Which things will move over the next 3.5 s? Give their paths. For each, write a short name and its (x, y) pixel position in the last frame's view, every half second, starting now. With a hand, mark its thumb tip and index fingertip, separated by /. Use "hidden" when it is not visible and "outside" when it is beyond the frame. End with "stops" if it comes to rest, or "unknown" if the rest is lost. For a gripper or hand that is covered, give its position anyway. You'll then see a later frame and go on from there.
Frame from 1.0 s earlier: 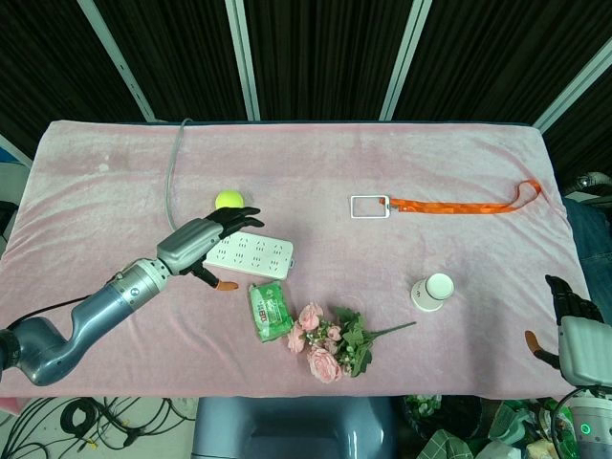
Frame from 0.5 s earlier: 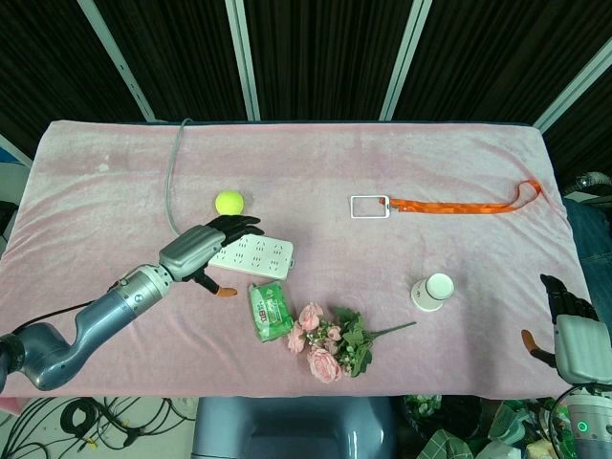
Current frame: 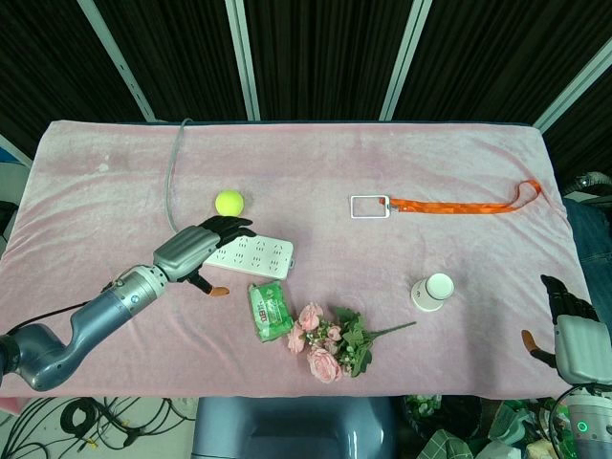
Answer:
left robot hand: (229, 292)/(256, 234) (198, 243)/(222, 216) (182, 256)/(200, 232) (190, 264)/(206, 241) (194, 265)/(210, 243) (195, 266)/(211, 244) (194, 267)/(211, 244) (203, 248)/(217, 213)

